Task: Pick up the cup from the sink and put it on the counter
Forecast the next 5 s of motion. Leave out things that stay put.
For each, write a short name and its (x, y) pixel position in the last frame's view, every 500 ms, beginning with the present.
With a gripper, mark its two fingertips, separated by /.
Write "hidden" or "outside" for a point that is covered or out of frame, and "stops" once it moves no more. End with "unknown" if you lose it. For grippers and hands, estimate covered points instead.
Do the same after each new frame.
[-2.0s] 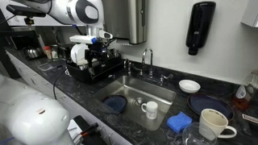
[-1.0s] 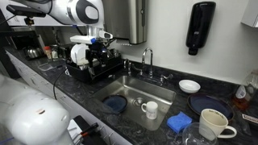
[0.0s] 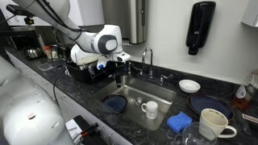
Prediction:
gripper: (119, 86)/(118, 80) (124, 92)/(126, 84) (126, 94)/(129, 86) (130, 95)/(133, 87) (133, 98)/(136, 91) (138, 100)/(140, 93) (142, 104)/(144, 96) (144, 108)/(146, 101) (144, 108)/(145, 105) (145, 107)/(145, 106) (146, 106)/(146, 104)

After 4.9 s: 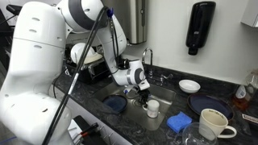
white mug: (152, 109) (150, 105) (144, 99) (135, 93) (130, 88) (128, 84) (124, 83) (121, 84) (117, 83) (113, 82) (109, 81)
gripper: (146, 106)/(146, 105) (144, 103)/(144, 101) (138, 98)/(139, 96) (128, 93)/(129, 91) (123, 89)/(123, 87) (122, 86)/(122, 85) (119, 87)/(118, 86) (118, 87)/(116, 86) (118, 87)/(116, 86) (112, 85)/(111, 85) (107, 84)/(105, 84)

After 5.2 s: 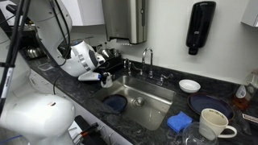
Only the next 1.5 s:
white mug: (106, 80) (102, 78) stops
gripper: (105, 83)/(103, 83) (100, 80)/(98, 80) (98, 81)/(95, 81) (100, 76)/(92, 77)

